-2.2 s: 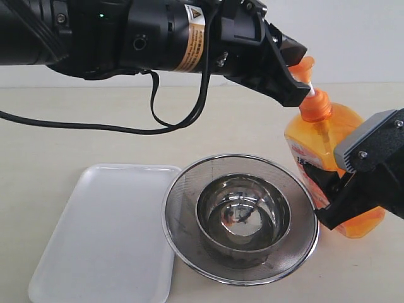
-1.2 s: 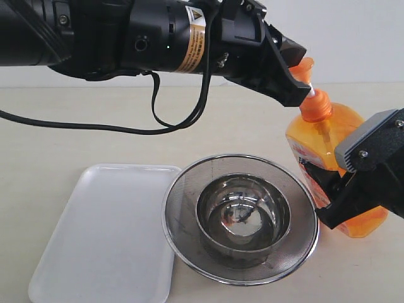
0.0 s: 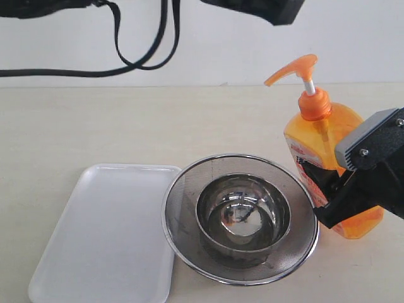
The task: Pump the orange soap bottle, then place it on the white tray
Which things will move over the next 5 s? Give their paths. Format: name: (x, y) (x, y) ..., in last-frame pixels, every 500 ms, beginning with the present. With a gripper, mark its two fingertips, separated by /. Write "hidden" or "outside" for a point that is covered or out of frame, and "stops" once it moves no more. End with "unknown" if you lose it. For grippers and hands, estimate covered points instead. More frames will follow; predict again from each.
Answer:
orange soap pump bottle: (331, 160) (331, 160) (332, 159) (337, 147) (332, 88) (218, 47) (94, 106) (77, 154) (77, 174) (79, 176) (80, 177)
robot's left gripper: outside outside (289, 60)/(291, 62) (304, 26)/(307, 28) outside outside/(10, 0) outside outside outside outside outside
robot's right gripper: (305, 165)/(340, 136) (305, 164)/(340, 136) (306, 164)/(342, 135) (308, 160)/(344, 132) (323, 96)/(370, 66) (173, 14)/outside (50, 119)/(92, 80) (45, 174)/(85, 139) (48, 183)/(88, 150) (31, 172)/(89, 129) (21, 161)/(83, 109)

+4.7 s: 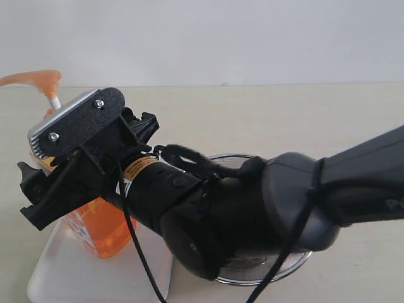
robot's left gripper: outside outside outside outside (14, 173)/(18, 174) (16, 180)/(19, 181) (32, 181)/(35, 182) (40, 181)/(43, 182) (33, 176)/(37, 177) (26, 167)/(29, 168) (32, 157)/(36, 158)
robot's right gripper: (26, 165)/(85, 121) (14, 141)/(84, 87) (100, 133)/(105, 127) (114, 167)/(116, 163) (156, 120)/(157, 120) (136, 133)/(136, 132) (132, 135)/(132, 135) (118, 149)/(119, 149) (116, 160)/(116, 160) (117, 136)/(117, 135) (116, 137)/(116, 137)

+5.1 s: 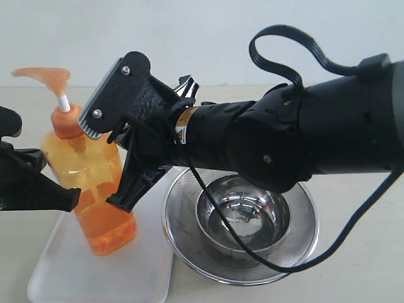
robot's left gripper: (41, 155)/(44, 156) (47, 158)/(50, 159) (41, 155)/(45, 156) (34, 150)/(38, 152) (33, 150)/(37, 151) (25, 142)/(28, 144) outside outside stops
robot's right gripper: (117, 139)/(117, 138) (114, 160)/(114, 160) (117, 170)/(117, 170) (107, 184)/(107, 184) (102, 187)/(102, 187) (101, 185)/(101, 185) (156, 135)/(156, 135) (246, 67)/(246, 67) (248, 63)/(248, 63) (253, 55)/(253, 55) (385, 130)/(385, 130)

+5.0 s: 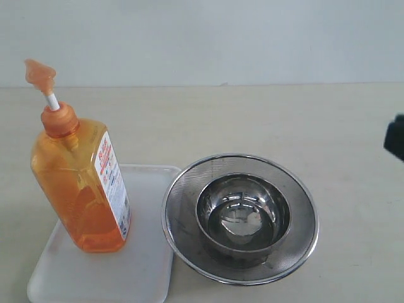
robot's right gripper: (385, 130)/(385, 130) (380, 221)/(380, 221) outside outside stops

